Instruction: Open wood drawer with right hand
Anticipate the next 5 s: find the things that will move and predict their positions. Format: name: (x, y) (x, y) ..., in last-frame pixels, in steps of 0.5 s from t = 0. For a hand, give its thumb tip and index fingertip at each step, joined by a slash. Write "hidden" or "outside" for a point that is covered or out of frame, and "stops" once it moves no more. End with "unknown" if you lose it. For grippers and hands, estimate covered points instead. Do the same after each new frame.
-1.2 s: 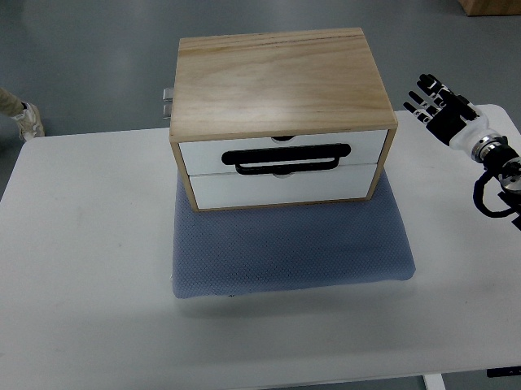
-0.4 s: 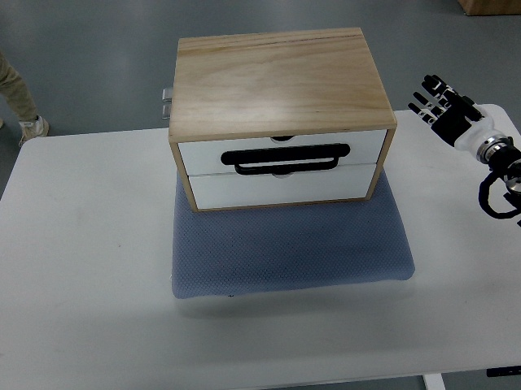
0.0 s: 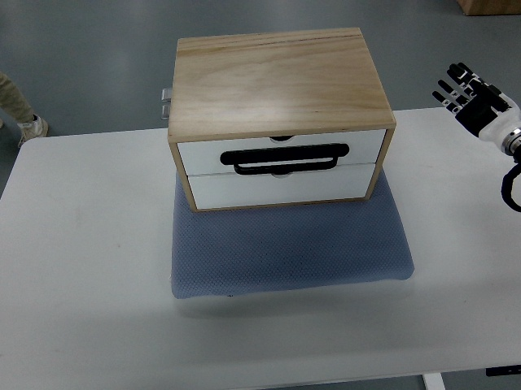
black and white robot hand: (452, 68)/(460, 64) (474, 54)/(491, 36) (509, 46)/(519, 8) (464, 73)/(452, 20) (367, 138)/(316, 58) (309, 186)/(247, 114) (307, 205)/(251, 139) (315, 206)/(264, 143) (322, 207)/(273, 145) (325, 211)/(280, 150) (323, 224)/(276, 161)

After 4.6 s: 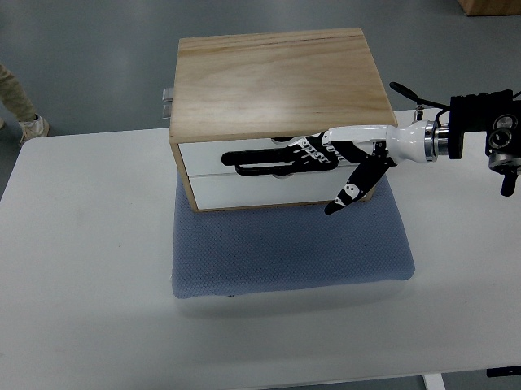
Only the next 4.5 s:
white-front wooden drawer with black handle: (282, 154) (283, 160) (284, 165) (285, 169) (286, 173) stops
black and white robot hand: (326, 213)/(282, 151) (322, 227)/(275, 163) (321, 239)/(269, 174) (324, 247)/(267, 182) (328, 256)/(265, 191) (361, 184)/(318, 137) (415, 58)/(408, 42) (428, 39)/(440, 28) (413, 84)/(426, 68) (407, 94)/(417, 81)

